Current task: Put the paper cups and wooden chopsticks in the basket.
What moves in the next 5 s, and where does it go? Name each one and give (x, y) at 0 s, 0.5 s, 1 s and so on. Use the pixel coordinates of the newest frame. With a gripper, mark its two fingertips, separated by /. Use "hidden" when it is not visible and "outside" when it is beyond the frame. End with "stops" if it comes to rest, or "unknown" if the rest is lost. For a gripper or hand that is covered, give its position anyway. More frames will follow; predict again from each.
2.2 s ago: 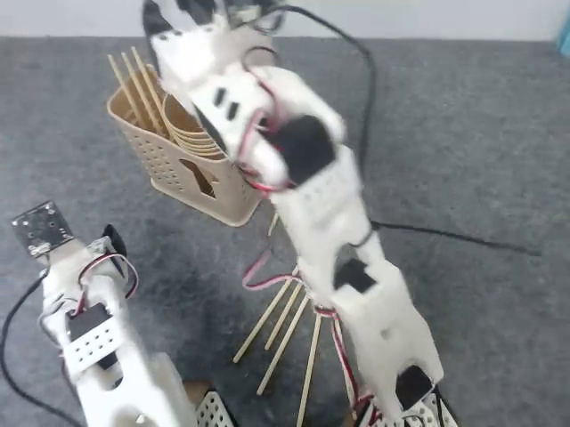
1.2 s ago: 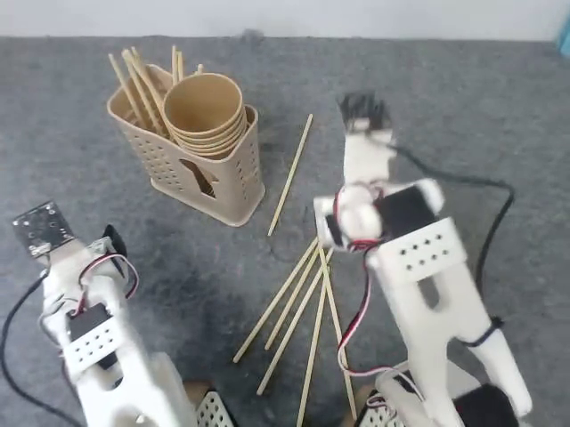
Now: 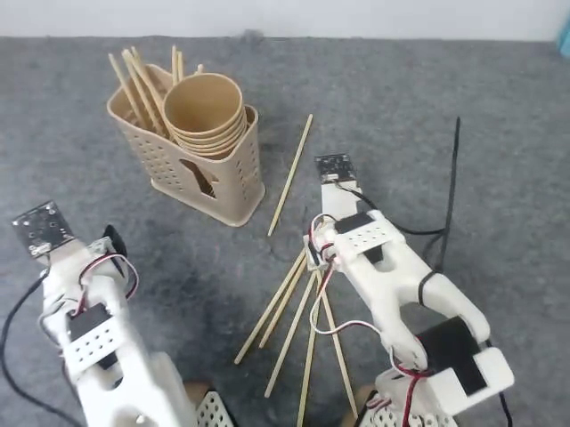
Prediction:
wooden chopstick: (297, 320) (291, 339) (297, 340) (320, 324) (310, 237) (274, 213) (272, 213) (272, 213) (272, 213) (271, 214) (275, 219)
wooden chopstick: (311, 347) (311, 347) (315, 347) (324, 327) (342, 231) (378, 188) (383, 187) stops
wooden chopstick: (335, 333) (327, 342) (333, 342) (338, 339) (348, 327) (351, 327) stops
left gripper: (94, 240)/(110, 226) (94, 240)/(110, 226) (94, 240)/(110, 226) (94, 240)/(110, 226) (94, 240)/(110, 226) (95, 241)/(111, 228) (141, 244)/(167, 236) (215, 248)/(257, 248) (245, 242)/(286, 245) (261, 236)/(292, 240) (265, 241)/(274, 243)
right gripper: (313, 270)/(340, 265) (302, 282)/(324, 278) (309, 285)/(323, 282) (319, 259)/(329, 257) (335, 157)/(348, 157) (330, 111)/(344, 114) (335, 155)/(346, 157) (371, 219)/(381, 219) (379, 231)/(388, 231) stops

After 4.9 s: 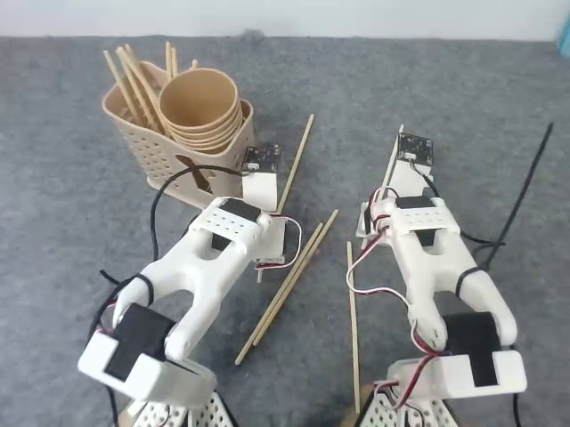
wooden chopstick: (292, 174) (294, 175) (294, 175) (294, 175) (293, 176) (293, 176) (293, 176) (294, 176) (300, 177) (306, 178) (309, 178)
wooden chopstick: (279, 294) (279, 294) (279, 294) (280, 294) (280, 294) (280, 294) (280, 294) (280, 295) (281, 296) (282, 297) (289, 301)
wooden chopstick: (270, 214) (295, 238) (262, 242) (236, 247) (236, 255) (236, 261) (236, 261) (237, 265) (241, 284) (245, 303) (247, 305)
left gripper: (263, 238)/(272, 239) (276, 254)/(283, 258) (238, 258)/(246, 263) (208, 259)/(218, 265) (204, 243)/(229, 251) (203, 233)/(240, 243) (218, 241)/(255, 253) (230, 245)/(266, 259) (238, 257)/(275, 275) (247, 270)/(283, 290) (259, 279)/(271, 287)
right gripper: (379, 231)/(388, 231) (379, 231)/(388, 231) (394, 229)/(404, 230) (408, 227)/(418, 230) (412, 226)/(422, 230) stops

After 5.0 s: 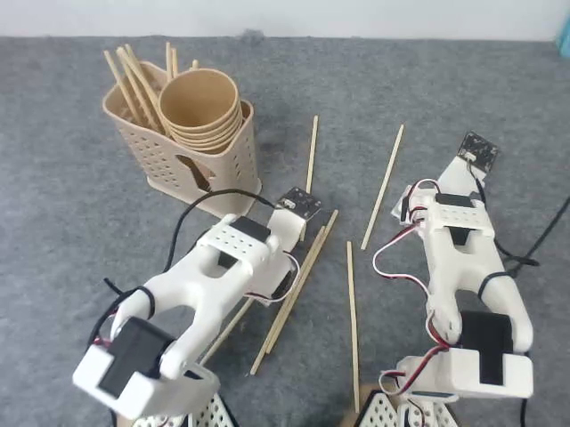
wooden chopstick: (247, 305) (239, 284) (200, 191) hidden hidden (145, 103) stops
wooden chopstick: (354, 327) (354, 327) (354, 327) (354, 327) (354, 327) (354, 327) (354, 327) (354, 327) (354, 327) (350, 326) (338, 271)
left gripper: (259, 279)/(271, 287) (245, 264)/(253, 270) (198, 182)/(210, 187) (52, 30)/(63, 31) (46, 27)/(81, 20) (74, 61)/(141, 45) (43, 206)/(91, 181) (94, 245)/(140, 225) stops
right gripper: (413, 226)/(423, 230) (413, 226)/(423, 230) (413, 226)/(423, 230) (413, 226)/(423, 230) (413, 226)/(423, 230) (413, 226)/(423, 230) (400, 229)/(414, 232) (362, 244)/(392, 246) (337, 257)/(369, 254) (344, 258)/(363, 260) (342, 208)/(352, 208)

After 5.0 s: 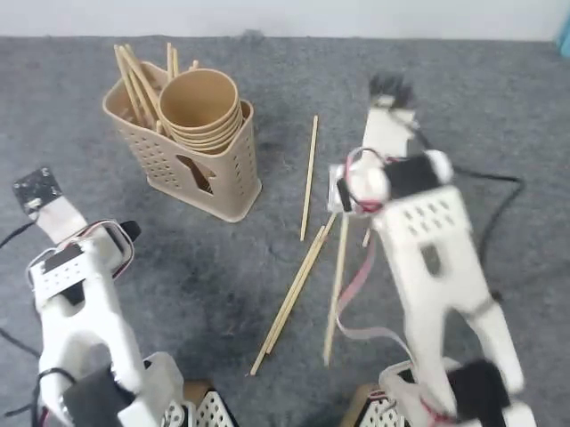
wooden chopstick: (385, 186) (385, 186) (385, 186) (385, 186) (385, 186) (385, 186) (385, 186) (381, 197) (378, 208) (344, 186) (227, 136)
wooden chopstick: (338, 271) (213, 128) (151, 54) (171, 79) (170, 92) stops
right gripper: (342, 208)/(352, 208) (216, 78)/(229, 78) (145, 9)/(161, 7) (163, 22)/(191, 14) (216, 46)/(258, 36) (301, 104)/(336, 102) (386, 161)/(414, 169) (384, 162)/(405, 168) (382, 164)/(396, 167) (344, 136)/(356, 137) (217, 90)/(231, 89)

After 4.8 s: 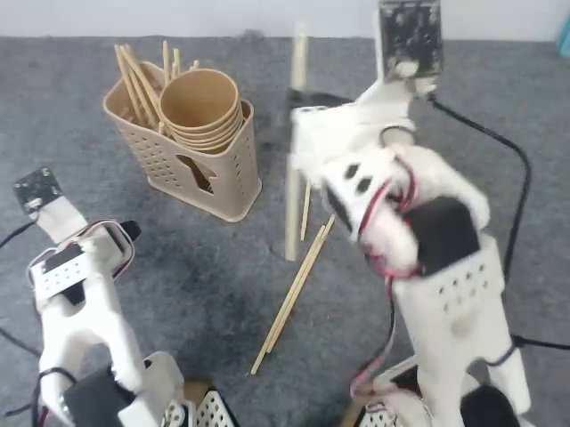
wooden chopstick: (296, 144) (150, 115) (120, 65) (132, 67) (139, 99) (141, 109) stops
left gripper: (94, 244)/(137, 223) (94, 244)/(137, 223) (95, 244)/(137, 223) (96, 243)/(139, 222) (97, 243)/(141, 223) (111, 247)/(158, 233) (164, 263)/(215, 267) (241, 232)/(290, 244) (286, 183)/(330, 198) (296, 175)/(335, 189) (302, 177)/(317, 183)
right gripper: (290, 93)/(304, 93) (131, 76)/(146, 72) (84, 32)/(99, 23) (110, 35)/(126, 25) (184, 74)/(211, 59) (367, 185)/(400, 183) (406, 274)/(435, 278) (411, 289)/(436, 295) stops

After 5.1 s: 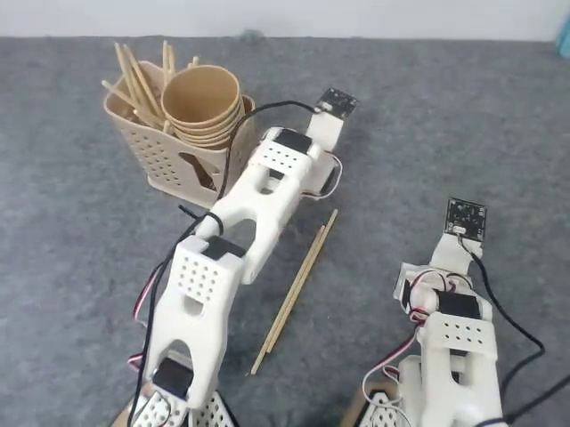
wooden chopstick: (309, 179) (356, 180) (249, 138) (110, 99) (110, 78) (131, 88) (135, 107) (133, 117) stops
wooden chopstick: (142, 107) (142, 107) (142, 107) (142, 107) hidden (146, 100) stops
wooden chopstick: (169, 92) (169, 92) hidden (169, 92) (169, 92) (167, 91) (172, 93) (180, 96) stops
left gripper: (304, 178)/(313, 181) (348, 179)/(357, 185) (252, 106)/(266, 110) (93, 52)/(103, 53) (95, 45)/(104, 45) (113, 62)/(141, 59) (134, 115)/(184, 118) (173, 179)/(233, 192) (228, 218)/(278, 238) (283, 258)/(323, 283) (287, 263)/(322, 284)

